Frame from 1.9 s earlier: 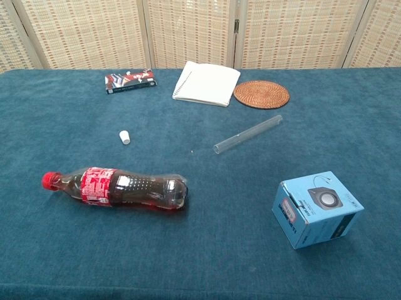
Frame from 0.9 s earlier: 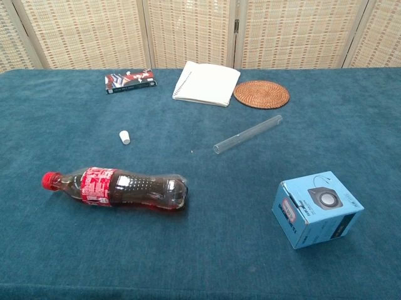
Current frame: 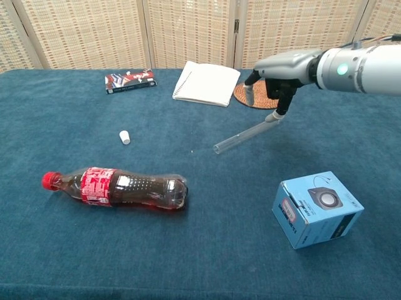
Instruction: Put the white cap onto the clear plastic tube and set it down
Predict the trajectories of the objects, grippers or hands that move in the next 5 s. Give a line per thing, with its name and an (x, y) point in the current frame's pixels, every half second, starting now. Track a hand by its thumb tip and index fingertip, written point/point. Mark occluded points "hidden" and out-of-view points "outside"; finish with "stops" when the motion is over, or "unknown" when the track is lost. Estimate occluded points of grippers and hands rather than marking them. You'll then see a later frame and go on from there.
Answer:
clear plastic tube: (248, 134) (248, 134) (248, 134) (249, 134) (251, 133) (255, 116) (313, 66) (375, 62) (381, 74) (384, 79) (389, 81)
left robot hand: outside outside outside outside outside outside outside (59, 85)/(74, 91) (98, 101)/(108, 112) (113, 113)/(119, 124) (119, 119)/(125, 130)
right robot hand: (266, 120)/(250, 104) (256, 137)/(242, 124) (246, 139)/(237, 130) (247, 139)/(241, 132) (249, 138)/(244, 131) (253, 120)/(248, 112) (311, 70)/(307, 61) (377, 68)/(371, 58) (383, 80)/(377, 69) (386, 85)/(380, 75) (392, 87)/(385, 76)

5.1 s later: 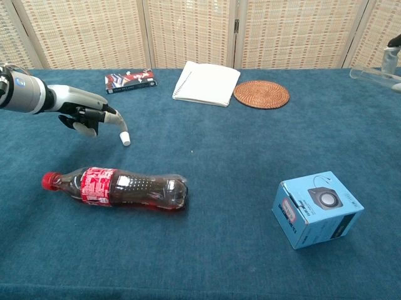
clear plastic tube: (390, 81) (388, 81) (395, 77) (393, 81) (395, 84) (396, 85) (394, 88) (393, 89) (393, 89) (378, 85) (323, 80)
small white cap: (125, 139) (127, 143) (127, 143) (127, 143) (127, 143) (127, 143) (127, 143) (127, 143) (126, 140) (120, 110) (109, 46)
left robot hand: (120, 119)/(125, 131) (121, 123)/(125, 137) (104, 104)/(127, 91) (110, 128)/(133, 105) (116, 138)/(133, 120) (123, 139)/(134, 128) (124, 144)/(133, 134) (124, 145)/(131, 137) (123, 141)/(130, 134) (118, 109)/(123, 103) (105, 43)/(110, 36)
right robot hand: (392, 88)/(386, 76) (390, 88)/(385, 77) (398, 85)/(392, 73) (396, 88)/(390, 76) (397, 91)/(391, 80) (399, 92)/(392, 81) (396, 95)/(390, 84) (394, 97)/(388, 86) (394, 96)/(388, 85) (380, 92)/(375, 81) (323, 86)/(319, 76)

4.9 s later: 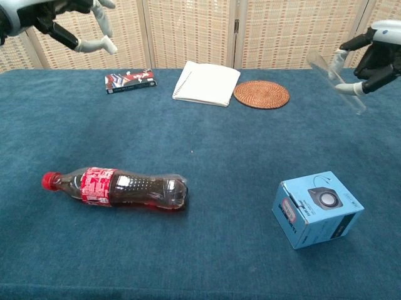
clear plastic tube: (336, 82) (271, 74) (225, 66) (211, 58) (205, 54) (202, 53) (202, 54) (200, 53) (202, 57) (212, 69) (202, 92)
small white cap: (109, 46) hidden hidden hidden (177, 0) (178, 0) (180, 3) (182, 4) (183, 9) (179, 30) (161, 70)
left robot hand: (105, 43)/(110, 36) outside outside outside (170, 0)/(175, 0) (172, 0)/(177, 0) (175, 0)/(179, 0) (178, 0)/(182, 0) (178, 6)/(181, 0) (153, 25)/(160, 0) (109, 43)/(122, 1)
right robot hand: (336, 88)/(331, 77) (272, 80)/(270, 71) (225, 72)/(225, 64) (211, 64)/(211, 58) (205, 60)/(205, 54) (201, 59)/(202, 53) (200, 59)/(201, 52) (199, 56)/(200, 50) (200, 57)/(201, 50) (209, 69)/(211, 63) (196, 92)/(197, 85)

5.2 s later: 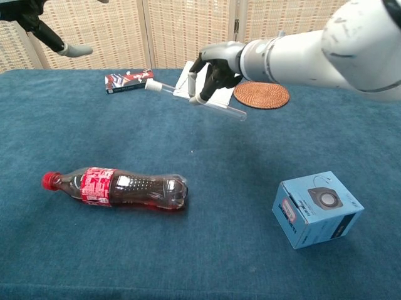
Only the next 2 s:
clear plastic tube: (199, 102) (187, 122) (184, 136) stops
small white cap: (154, 86) (140, 112) (142, 146) stops
left robot hand: (91, 50)/(107, 1) (74, 57)/(88, 8) (69, 64)/(84, 17) (28, 72)/(42, 45) outside
right robot hand: (191, 101)/(192, 94) (175, 121)/(177, 115) (177, 121)/(175, 107) (246, 69)/(244, 65) outside

